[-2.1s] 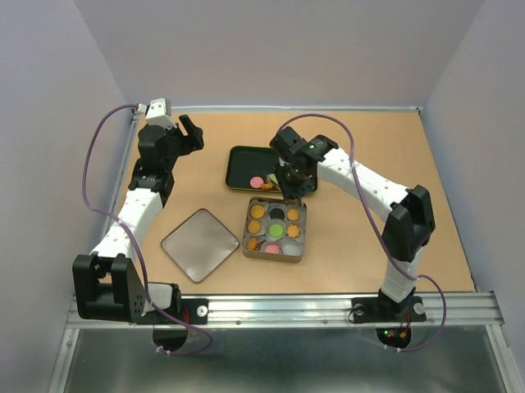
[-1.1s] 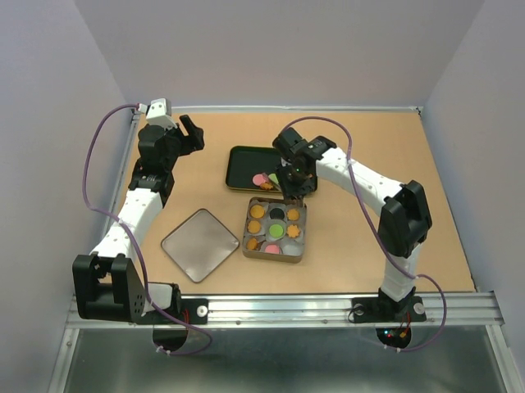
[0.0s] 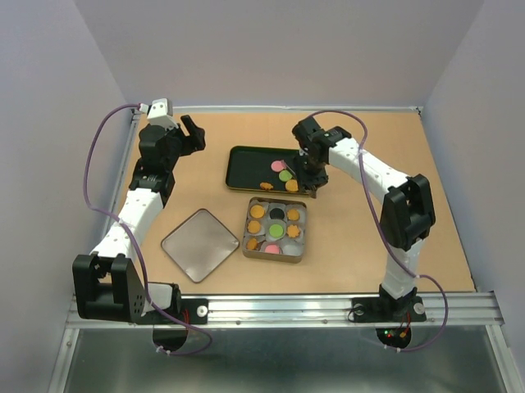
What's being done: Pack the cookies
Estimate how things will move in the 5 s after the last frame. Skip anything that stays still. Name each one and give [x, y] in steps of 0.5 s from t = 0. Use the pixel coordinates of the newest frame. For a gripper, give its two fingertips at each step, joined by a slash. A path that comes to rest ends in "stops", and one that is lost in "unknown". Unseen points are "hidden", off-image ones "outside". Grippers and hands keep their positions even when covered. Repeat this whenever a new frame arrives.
pink round cookie: [277, 166] [276, 167] [276, 167] [276, 166] [276, 166] [277, 168] [282, 198] [286, 228] [290, 247] [294, 249] [294, 249]
metal tongs: [299, 177] [295, 174] [293, 176] [291, 178] [289, 180] [290, 178] [299, 209] [309, 240] [316, 258] [317, 258] [313, 235]
robot's right gripper: [301, 191]/[312, 189] [295, 187]/[305, 186] [291, 189]/[301, 188] [288, 193]/[298, 191] [289, 196]/[298, 195] [290, 192]/[298, 191] [308, 204]/[315, 203] [319, 260]/[326, 259] [323, 277]/[330, 276] [324, 277]/[336, 274] [319, 255]/[331, 252]

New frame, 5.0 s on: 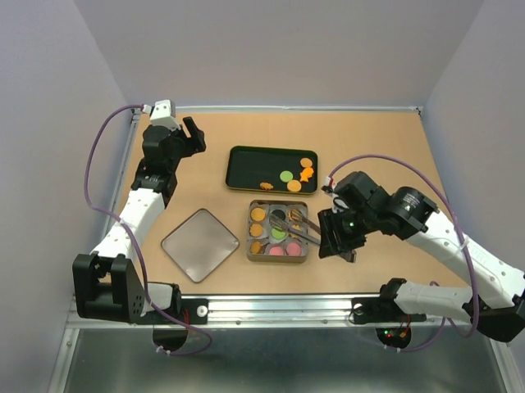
metal tongs: [313, 235] [324, 185] [334, 187] [332, 194] stops
square metal tin lid: [200, 245] [200, 245] [200, 245] [200, 245] [200, 245] [200, 245] [200, 245] [199, 244] [194, 237] [207, 138] [232, 119]
robot's left gripper: [181, 136]/[203, 132] [181, 136]/[203, 132] [182, 136]/[204, 133] [183, 137]/[204, 133] [182, 139]/[199, 135] [204, 186]/[221, 182] [208, 217]/[224, 211] [214, 219]/[227, 214] [218, 216]/[218, 216] [225, 128]/[225, 128] [240, 107]/[240, 107]
robot's right gripper: [319, 255]/[331, 252] [329, 189]/[344, 191] [333, 204]/[347, 207] [331, 201]/[350, 205] [336, 192]/[355, 197] [333, 189]/[352, 195] [333, 192]/[352, 197] [333, 193]/[352, 198] [333, 194]/[353, 199] [321, 168]/[337, 173] [311, 143]/[311, 148]

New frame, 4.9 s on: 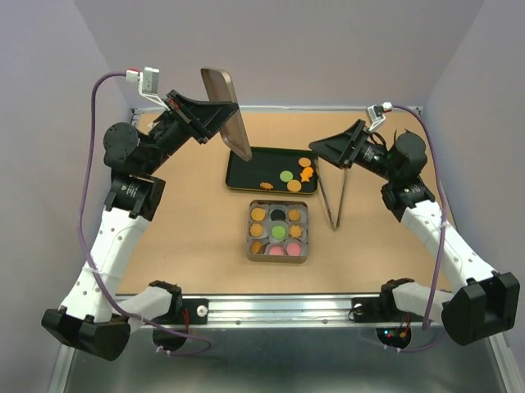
square metal tin lid: [226, 114] [256, 138] [259, 133] [257, 115] [255, 115] [253, 106] [254, 104] [270, 102] [279, 152] [298, 182] [311, 210]
robot's left gripper: [237, 103]/[237, 103] [249, 122]/[249, 122] [249, 112]/[249, 112] [241, 92]/[241, 92] [239, 92]/[239, 92] [228, 90]/[228, 90] [222, 95]/[222, 95] [225, 115]/[225, 115] [246, 144]/[246, 144] [230, 147]/[230, 147] [232, 179]/[232, 179]
robot's right gripper: [310, 145]/[312, 149] [310, 143]/[302, 150] [297, 136]/[286, 154] [283, 126]/[271, 144] [279, 114]/[266, 131] [274, 113]/[273, 114] [284, 99]/[282, 100] [309, 90]/[307, 91] [303, 135]/[302, 136] [324, 159]/[324, 160] [332, 192]/[332, 193]

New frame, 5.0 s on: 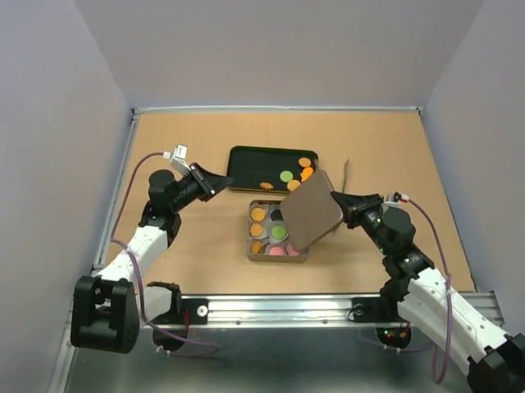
square metal tin lid: [311, 210] [313, 224] [306, 239] [298, 240] [297, 238] [287, 237] [279, 236] [278, 236] [276, 234] stops
robot's left gripper: [232, 179]/[232, 179] [242, 191]/[242, 191] [245, 205]/[245, 205] [254, 220]/[254, 220] [259, 224]/[259, 224] [259, 215]/[259, 215] [254, 216]/[254, 216] [254, 221]/[254, 221] [259, 220]/[259, 220] [261, 212]/[261, 212] [263, 207]/[263, 207]
robot's right gripper: [332, 192]/[332, 193] [337, 213]/[336, 214] [332, 228]/[333, 232] [327, 243]/[328, 249] [324, 243]/[325, 248] [319, 224]/[320, 228] [318, 225]/[319, 229] [310, 229]/[312, 232] [305, 224]/[307, 227] [302, 218]/[305, 221] [284, 198]/[288, 199]

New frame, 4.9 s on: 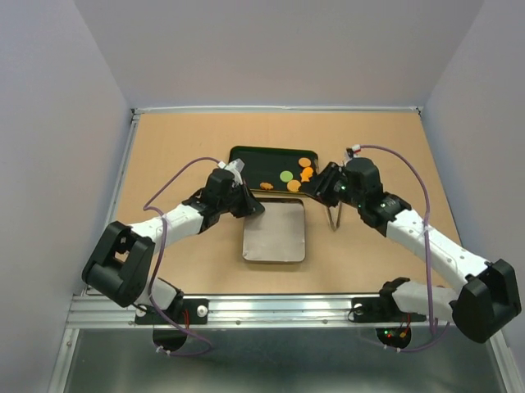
square metal tin lid: [274, 233] [274, 233] [274, 232] [274, 228] [274, 220] stops
robot's left gripper: [263, 208]/[263, 208] [263, 206]/[263, 206] [261, 204]/[261, 204] [261, 202]/[261, 202] [261, 202]/[261, 202] [260, 202]/[260, 202] [258, 185]/[258, 185] [258, 195]/[258, 195] [245, 173]/[245, 173] [166, 155]/[193, 143] [136, 196]/[157, 179]
robot's right gripper: [297, 190]/[302, 193] [283, 253]/[283, 253] [283, 282]/[283, 282] [275, 262]/[275, 262] [271, 250]/[271, 250] [302, 181]/[302, 181] [297, 195]/[297, 195] [292, 197]/[292, 197] [290, 177]/[311, 178] [317, 160]/[343, 160] [326, 165]/[352, 166]

